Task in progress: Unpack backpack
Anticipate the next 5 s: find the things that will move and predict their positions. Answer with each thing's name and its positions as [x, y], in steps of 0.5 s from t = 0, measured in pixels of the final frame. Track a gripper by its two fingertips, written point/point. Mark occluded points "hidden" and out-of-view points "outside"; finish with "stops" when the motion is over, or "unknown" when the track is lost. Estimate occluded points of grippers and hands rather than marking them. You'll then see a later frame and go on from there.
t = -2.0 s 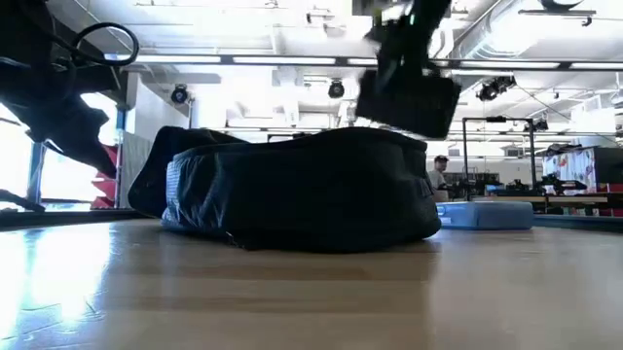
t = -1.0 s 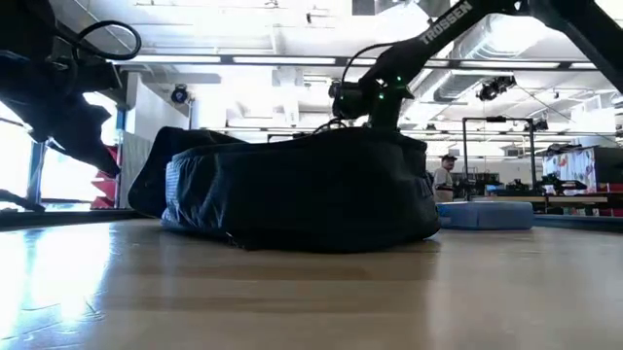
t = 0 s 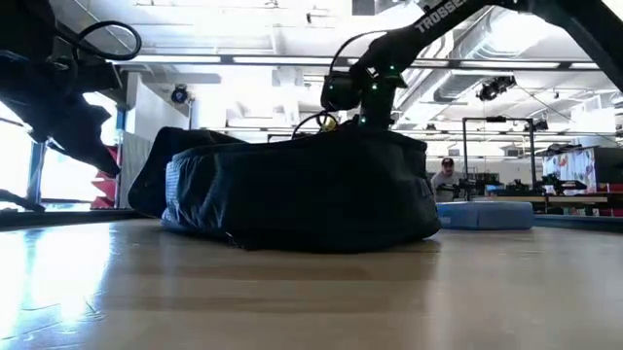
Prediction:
left gripper: [118, 177]/[121, 171] [118, 177]/[121, 171] [118, 177]/[121, 171] [118, 177]/[121, 171] [117, 178]/[119, 172] [115, 179]/[118, 173] [113, 180]/[116, 174] [120, 177]/[123, 171] [124, 175]/[128, 169] [126, 174]/[130, 169] [130, 171]/[134, 166]
right gripper: [362, 193]/[386, 193] [364, 195]/[391, 195] [376, 202]/[401, 202] [387, 208]/[411, 208] [370, 153]/[390, 147] [347, 103]/[362, 97] [315, 62]/[321, 65] [323, 93]/[341, 96] [339, 128]/[364, 130] [367, 167]/[391, 171] [379, 185]/[402, 190]

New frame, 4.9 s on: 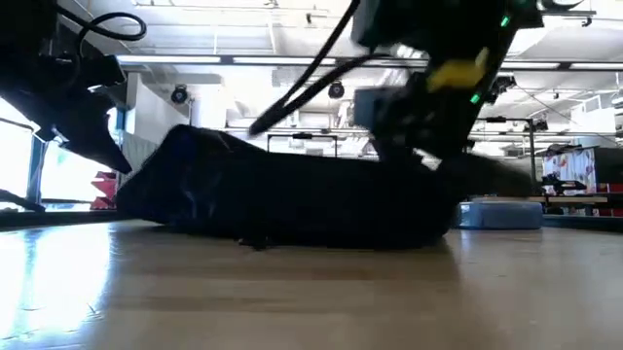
black fabric backpack: [284, 194] [267, 192] [250, 189] [240, 187] [240, 184] [220, 183] [167, 184] [139, 186] [159, 190] [171, 192] [171, 192]
white mesh zipper pouch with blue trim: hidden hidden hidden [261, 100] [274, 72] [299, 39] [366, 45] [400, 92] [400, 131] [403, 142] [404, 142]
left gripper: [128, 174]/[131, 169] [141, 161]/[145, 156] [154, 149]/[159, 142] [159, 148]/[165, 141] [152, 165]/[158, 158] [136, 173]/[142, 166] [150, 179]/[157, 175] [171, 186]/[178, 183] [182, 189]/[189, 185] [211, 171]/[217, 167] [246, 173]/[260, 161]
right gripper: [389, 199]/[414, 204] [336, 129]/[356, 135] [283, 58]/[298, 67] [251, 16]/[263, 25] outside outside outside outside [404, 70]/[416, 76] stops

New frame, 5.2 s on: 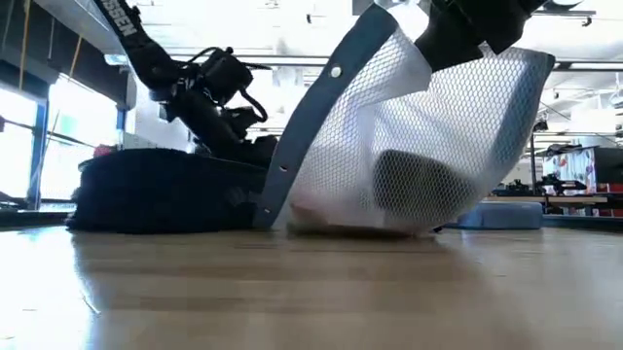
white mesh zipper pouch with blue trim: [404, 142] [404, 142] [395, 157] [310, 183] [300, 189] [290, 194] [321, 216] [334, 219] [352, 220] [422, 223] [422, 223]
left gripper: [258, 183]/[277, 165] [200, 199]/[219, 187] [231, 116]/[236, 112] [216, 156]/[221, 153] [232, 148]/[237, 144] [247, 141]/[253, 135] [240, 205]/[251, 198] [260, 153]/[270, 144] [282, 144]/[290, 136] [289, 153]/[295, 148] [284, 162]/[290, 156]
right gripper: [405, 72]/[417, 78] [405, 72]/[417, 78] [392, 100]/[404, 107] [264, 143]/[271, 149] [295, 156]/[304, 161] [326, 169]/[338, 173] [308, 190]/[316, 196] [353, 172]/[358, 177] [408, 180]/[414, 184] [350, 123]/[359, 128] [406, 155]/[413, 157]

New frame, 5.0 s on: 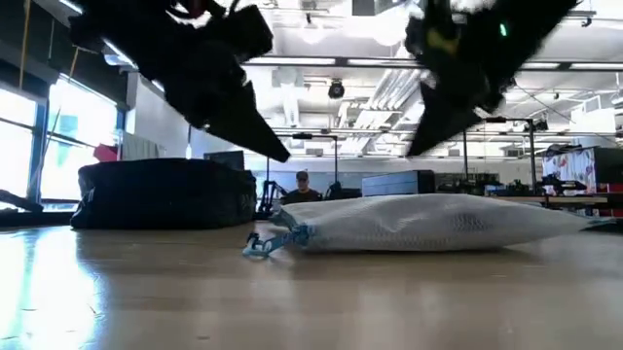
black fabric backpack: [165, 194] [165, 194] [165, 194] [165, 194] [165, 194] [165, 194] [167, 195] [179, 196] [186, 196] stops
white mesh zipper pouch with blue trim: [422, 223] [394, 223] [365, 223] [336, 223] [349, 222] [362, 222] [371, 220] [369, 212] [369, 205] [393, 210] [428, 221]
left gripper: [284, 162]/[290, 156] [257, 163]/[263, 157] [230, 163]/[236, 157] [202, 163]/[209, 158] [181, 183]/[192, 179] [159, 203]/[175, 199] [152, 216]/[174, 209] [206, 199]/[243, 176] [257, 174]/[294, 143] [296, 141]/[312, 114] [272, 180]/[280, 156]
right gripper: [406, 155]/[413, 157] [400, 157]/[409, 164] [394, 160]/[406, 172] [387, 162]/[403, 180] [402, 182]/[418, 195] [416, 202]/[433, 211] [427, 218]/[444, 224] [427, 220]/[442, 225] [417, 212]/[429, 217] [379, 188]/[386, 193] [342, 178]/[349, 185]

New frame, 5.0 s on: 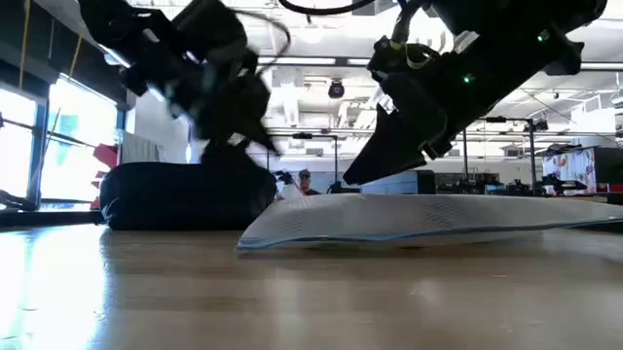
black fabric backpack: [186, 196] [186, 197] [202, 197] [212, 197] [212, 197] [213, 197] [213, 197] [212, 197] [191, 197] [185, 196] [184, 196]
white mesh zipper pouch with blue trim: [428, 221] [428, 221] [442, 223] [433, 222] [390, 217] [348, 212] [320, 187] [282, 151] [285, 173] [288, 182] [288, 184]
left gripper: [272, 180]/[280, 156] [258, 209]/[273, 193] [291, 203]/[304, 185] [306, 182]/[316, 165] [294, 140]/[302, 125] [281, 97]/[287, 85] [276, 73]/[281, 64] [273, 42]/[278, 33] [261, 96]/[266, 88] [261, 112]/[266, 104] [266, 113]/[271, 105]
right gripper: [342, 178]/[349, 185] [349, 178]/[356, 186] [351, 180]/[358, 188] [352, 176]/[359, 183] [352, 163]/[359, 170] [352, 149]/[358, 157] [320, 190]/[333, 197] [293, 167]/[310, 175] [344, 184]/[354, 190] [330, 145]/[339, 156] [301, 106]/[312, 121]

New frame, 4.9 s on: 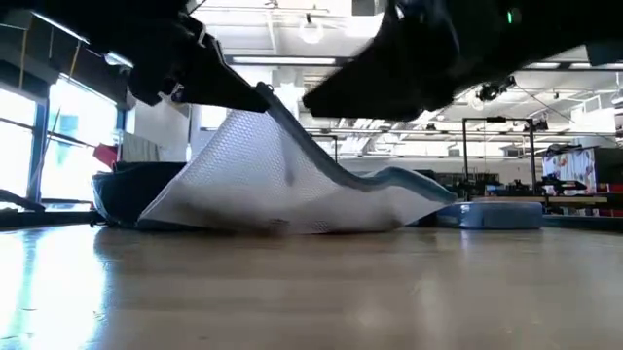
black fabric backpack: [184, 196] [184, 196] [184, 196] [184, 196] [184, 196] [184, 196] [184, 196] [181, 197] [178, 197] [172, 197] [165, 196]
white mesh zipper pouch with blue trim: [288, 184] [288, 185] [296, 199] [304, 214] [308, 220] [308, 219] [308, 219] [314, 217] [322, 215] [314, 216] [302, 217]
left gripper: [265, 113]/[270, 105] [270, 115]/[274, 107] [262, 155]/[268, 147] [255, 195]/[262, 186] [249, 210]/[257, 201] [244, 208]/[252, 198] [239, 206]/[246, 196] [226, 203]/[232, 193] [210, 200]/[216, 190] [246, 141]/[252, 130] [295, 69]/[300, 56]
right gripper: [302, 100]/[312, 116] [299, 127]/[310, 140] [294, 147]/[303, 162] [290, 166]/[297, 185] [294, 188]/[301, 206] [304, 212]/[313, 226] [314, 236]/[326, 246] [388, 235]/[399, 242] [478, 227]/[487, 232] [480, 226]/[488, 232] [458, 227]/[467, 233]

